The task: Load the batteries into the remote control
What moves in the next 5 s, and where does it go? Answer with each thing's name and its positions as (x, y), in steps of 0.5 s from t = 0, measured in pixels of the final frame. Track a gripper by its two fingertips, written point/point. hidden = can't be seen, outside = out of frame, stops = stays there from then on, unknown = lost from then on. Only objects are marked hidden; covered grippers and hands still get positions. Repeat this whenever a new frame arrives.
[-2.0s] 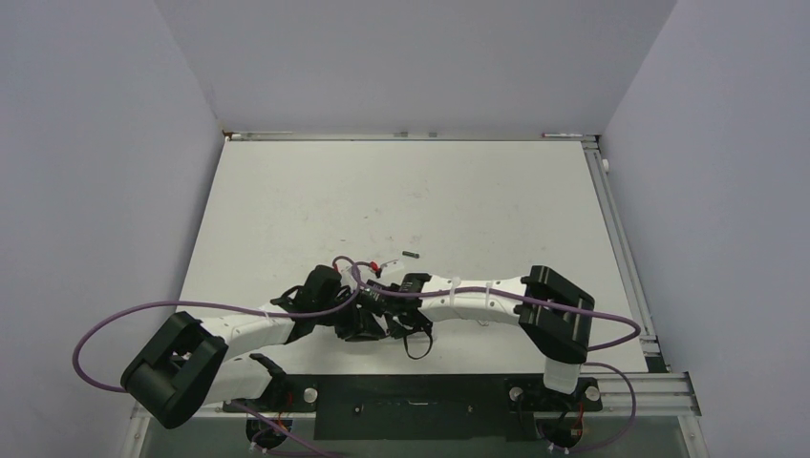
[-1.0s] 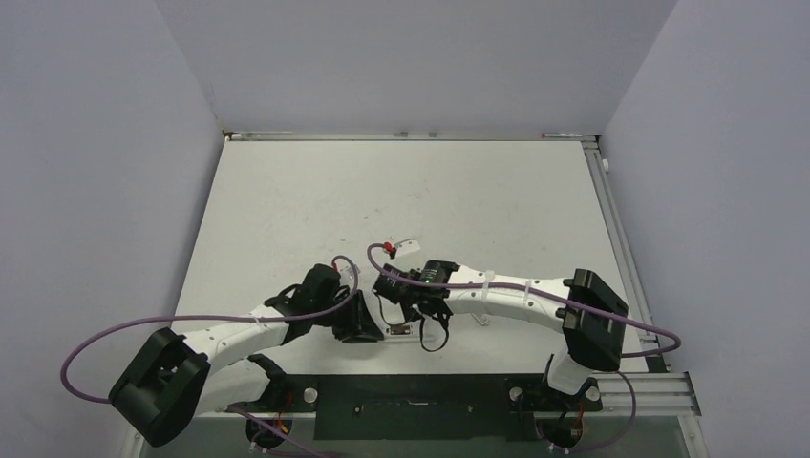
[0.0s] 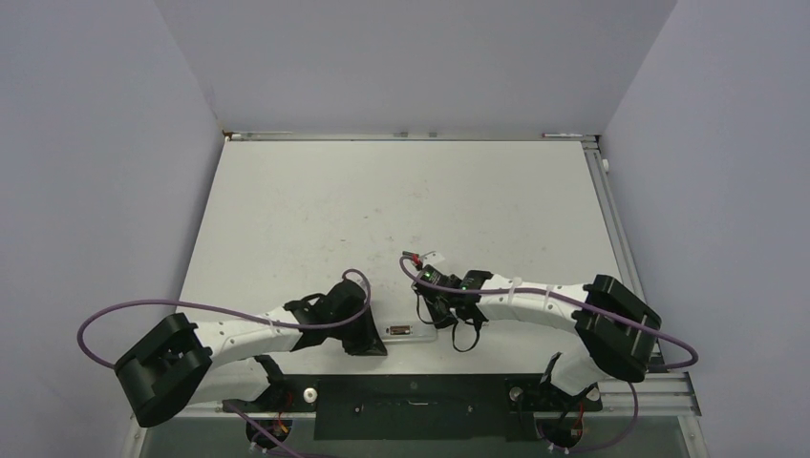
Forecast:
black and copper battery: (400, 330) (401, 324) (413, 318) (423, 318) (426, 324) stops
robot's left gripper: (385, 351)/(386, 351) (389, 340)/(390, 340) (399, 322)/(400, 322) (415, 308)/(417, 308) (432, 311)/(434, 311) (428, 299)/(432, 299) (378, 273)/(394, 272) (355, 281)/(375, 280) (351, 291)/(371, 290) (349, 296)/(369, 295) (349, 298)/(369, 297)
robot's right gripper: (438, 320)/(442, 318) (435, 322)/(439, 320) (432, 324)/(436, 322) (441, 320)/(445, 318) (452, 321)/(459, 318) (446, 294)/(460, 289) (440, 271)/(457, 266) (417, 258)/(434, 250) (404, 255)/(419, 245) (404, 258)/(417, 249) (409, 262)/(417, 255)

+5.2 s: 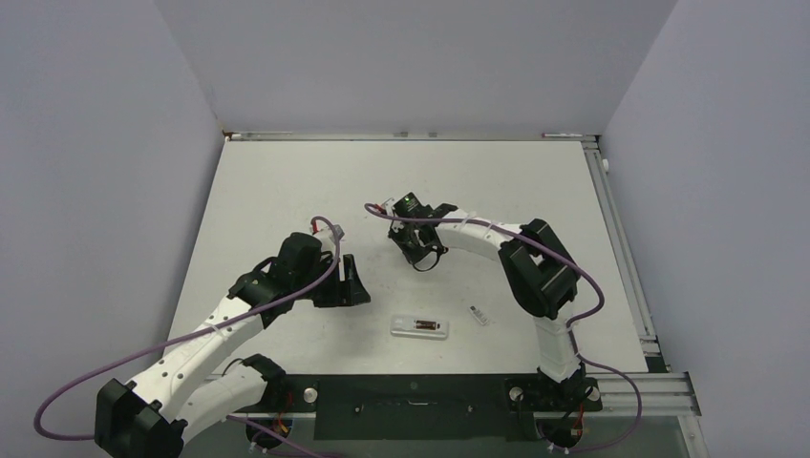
robot's left gripper: (349, 298)/(369, 297) (347, 303)/(367, 301) (347, 307)/(366, 304) (348, 315)/(367, 310) stops
robot's right gripper: (410, 261)/(413, 259) (416, 264)/(419, 261) (425, 285)/(427, 281) (437, 309)/(437, 304) (437, 321)/(437, 316) (437, 325)/(437, 320) (436, 326)/(436, 321) stops

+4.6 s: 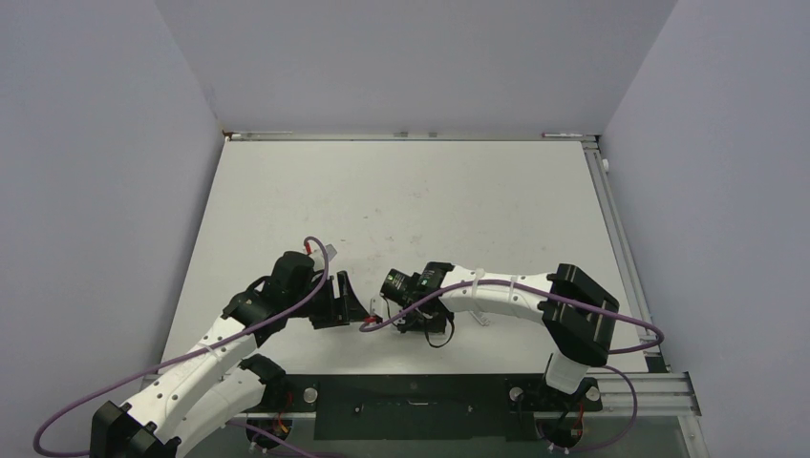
robot's right gripper: (436, 328)/(436, 322) (437, 332)/(436, 326) (438, 325)/(438, 320) (422, 305)/(422, 300) (428, 310)/(429, 306) (427, 317)/(428, 312) (427, 320)/(428, 316) (426, 322)/(427, 317) (427, 326)/(427, 322) (424, 320)/(425, 316) (428, 313)/(429, 309)

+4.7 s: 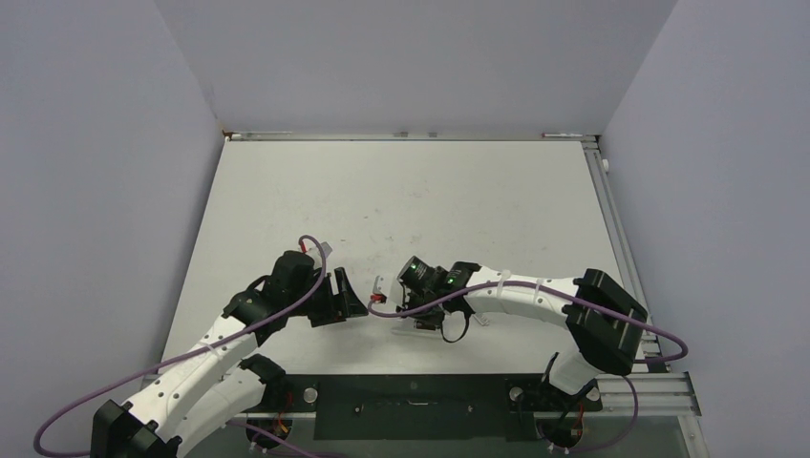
robot's left gripper: (346, 316)/(366, 311) (346, 316)/(366, 310) (346, 317)/(366, 311) (346, 318)/(366, 312) (355, 318)/(375, 312) (369, 324)/(390, 320) (381, 322)/(402, 319) (389, 324)/(405, 323) (396, 326)/(407, 325) stops
robot's right gripper: (425, 317)/(425, 313) (428, 316)/(429, 312) (426, 323)/(427, 319) (427, 312)/(429, 308) (425, 298)/(433, 290) (433, 313)/(450, 307) (437, 318)/(450, 316) (437, 324)/(449, 323) stops

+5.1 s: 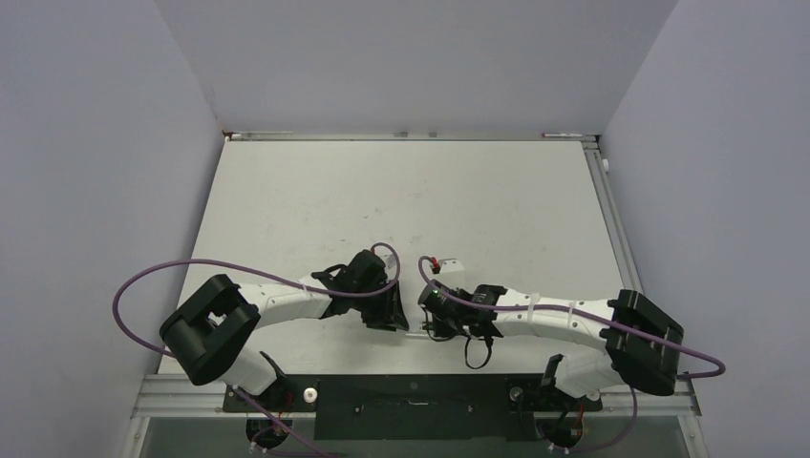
robot's left gripper: (398, 328)/(408, 327) (398, 328)/(408, 327) (398, 328)/(407, 327) (398, 329)/(407, 328) (397, 329)/(407, 328) (391, 328)/(403, 327) (384, 327)/(401, 325) (378, 330)/(400, 328) (374, 330)/(396, 328) stops
robot's right gripper: (436, 327)/(443, 326) (435, 328)/(442, 326) (435, 328)/(441, 327) (434, 329)/(438, 328) (432, 329)/(436, 327) (436, 311)/(447, 308) (455, 309)/(482, 303) (462, 319)/(493, 314) (464, 321)/(489, 318) (467, 323)/(486, 321) (468, 325)/(483, 323)

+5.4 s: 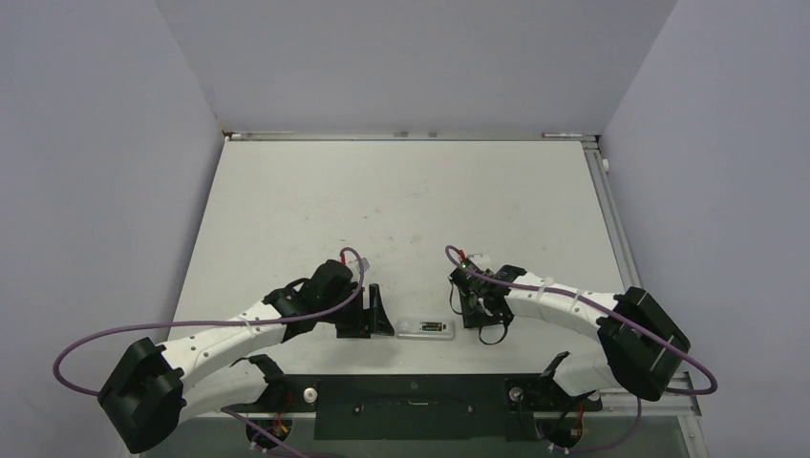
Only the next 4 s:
robot's left gripper: (371, 334)/(393, 331) (370, 334)/(392, 331) (366, 324)/(387, 321) (375, 316)/(393, 311) (382, 316)/(398, 310) (384, 315)/(400, 308) (385, 314)/(401, 307) (381, 309)/(397, 302) (374, 314)/(393, 308)
robot's right gripper: (470, 325)/(480, 323) (469, 315)/(479, 313) (444, 303)/(453, 298) (428, 321)/(433, 312) (419, 324)/(423, 314) (416, 319)/(420, 309) (417, 317)/(420, 306) (430, 322)/(432, 311) (447, 326)/(447, 316)

